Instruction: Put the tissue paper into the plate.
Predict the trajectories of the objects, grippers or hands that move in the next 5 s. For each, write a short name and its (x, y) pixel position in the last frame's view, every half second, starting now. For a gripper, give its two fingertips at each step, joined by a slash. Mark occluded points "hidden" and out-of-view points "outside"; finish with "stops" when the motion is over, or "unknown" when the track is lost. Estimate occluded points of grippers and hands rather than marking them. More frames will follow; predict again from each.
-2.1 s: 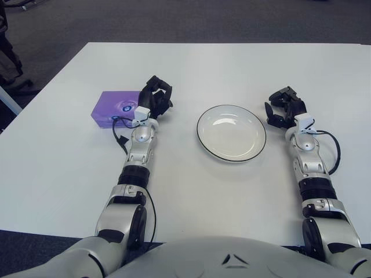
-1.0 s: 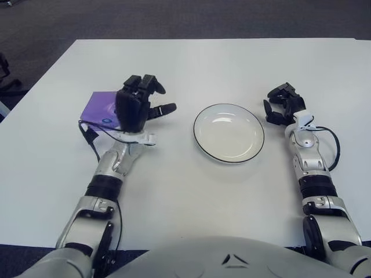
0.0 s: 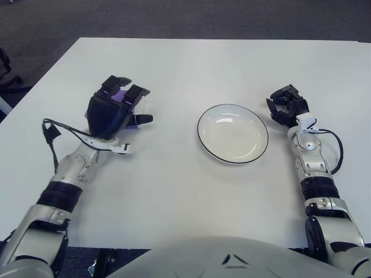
purple tissue pack: (114, 109) (114, 108) (115, 107) (115, 104) (114, 96) (114, 95) (118, 94) (134, 86) (165, 71) (194, 64) (220, 67)
left gripper: (152, 118)/(149, 92) (146, 119)/(143, 87) (139, 120)/(137, 82) (135, 117)/(132, 77) (136, 106)/(129, 70) (137, 104)/(130, 70) (142, 104)/(138, 75) (158, 99)/(158, 73) (183, 92)/(191, 61) (204, 92)/(219, 58) (222, 99)/(244, 64)

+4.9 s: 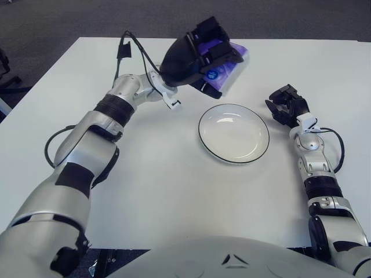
purple tissue pack: (217, 64) (228, 83) (239, 101) (246, 117) (238, 121) (237, 122) stops
left gripper: (220, 96)/(242, 60) (228, 113)/(253, 81) (236, 129)/(264, 102) (241, 144)/(271, 121) (234, 148)/(263, 128) (229, 143)/(268, 124) (227, 130)/(272, 101) (222, 118)/(266, 77) (196, 96)/(223, 45) (176, 83)/(191, 43) (161, 77)/(173, 53)
right gripper: (265, 100)/(270, 97) (266, 100)/(270, 97) (266, 100)/(270, 96) (266, 100)/(269, 97) (264, 102)/(268, 99) (259, 106)/(263, 103) (260, 107)/(265, 101) (261, 100)/(258, 95) (261, 101)/(262, 98) (262, 100)/(265, 98) (265, 99)/(268, 96)

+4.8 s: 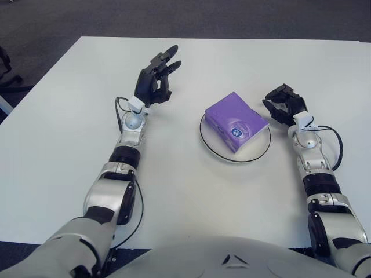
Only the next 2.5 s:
left gripper: (165, 76)/(177, 46) (155, 78)/(168, 63) (148, 80)/(162, 78) (152, 81)/(164, 81) (152, 82)/(162, 83) (152, 83)/(163, 84)
right gripper: (263, 100)/(266, 97) (268, 97)/(271, 94) (274, 94)/(276, 91) (282, 91)/(283, 88) (287, 90)/(287, 86) (287, 91)/(287, 87)

